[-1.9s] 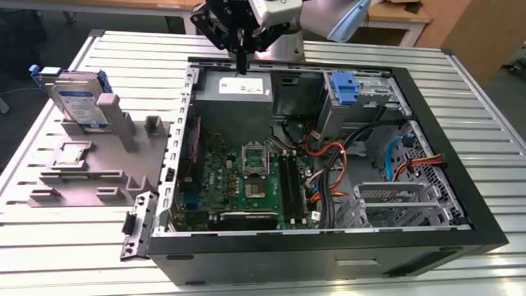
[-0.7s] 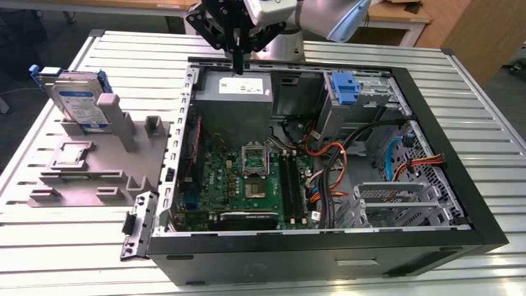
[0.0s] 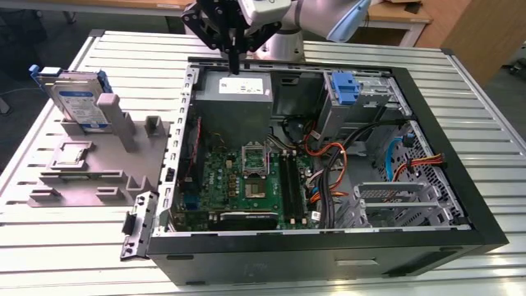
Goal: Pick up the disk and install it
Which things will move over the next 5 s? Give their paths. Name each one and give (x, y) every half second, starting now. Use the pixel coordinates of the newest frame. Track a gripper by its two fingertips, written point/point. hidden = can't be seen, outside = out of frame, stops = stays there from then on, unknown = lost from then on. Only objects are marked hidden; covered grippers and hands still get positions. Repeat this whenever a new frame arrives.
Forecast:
gripper: (236, 73)/(236, 73) (232, 73)/(232, 73) (226, 72)/(226, 72) (221, 70)/(221, 70) (214, 70)/(214, 70) (213, 70)/(213, 70) (212, 70)/(212, 70) (210, 70)/(210, 70) (207, 69)/(207, 69) stops

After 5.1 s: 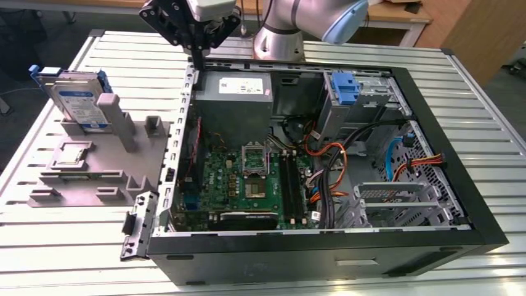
gripper: (202, 69)/(202, 69) (201, 69)/(201, 69) (200, 69)/(200, 69) (190, 71)/(190, 71) (189, 71)/(189, 71) (189, 71)/(188, 71) (177, 73)/(176, 73) (176, 73)/(176, 73) stops

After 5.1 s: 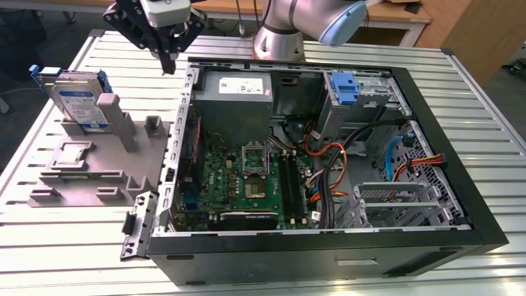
gripper: (172, 73)/(172, 73) (171, 73)/(171, 73) (170, 73)/(170, 73) (169, 73)/(169, 73) (168, 73)/(168, 73) (167, 74)/(167, 74) (166, 74)/(166, 74) (166, 74)/(165, 74) (163, 74)/(163, 74) (154, 74)/(154, 74) (148, 71)/(148, 71)

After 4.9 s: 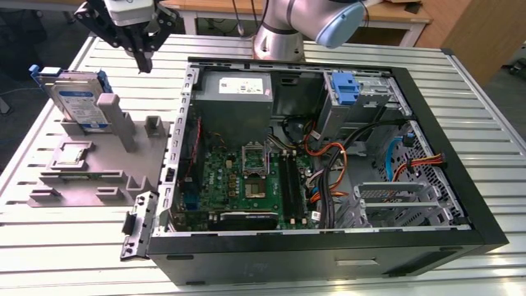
gripper: (149, 71)/(149, 71) (144, 68)/(144, 68) (139, 69)/(139, 69) (137, 69)/(137, 69) (137, 69)/(137, 69) (134, 69)/(134, 69) (134, 69)/(134, 69) (129, 69)/(129, 69) (115, 67)/(115, 67) (103, 65)/(103, 65) (91, 65)/(91, 65)

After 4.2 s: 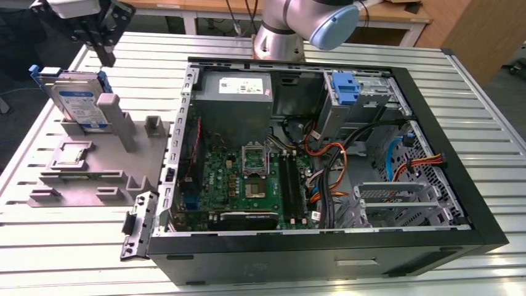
gripper: (110, 66)/(110, 66) (98, 65)/(98, 65) (89, 65)/(89, 65) (89, 65)/(89, 65) (89, 65)/(88, 65) (88, 65)/(88, 65) (79, 64)/(79, 64) (64, 64)/(64, 64) (52, 63)/(52, 63) (45, 62)/(45, 62) (44, 62)/(44, 62)

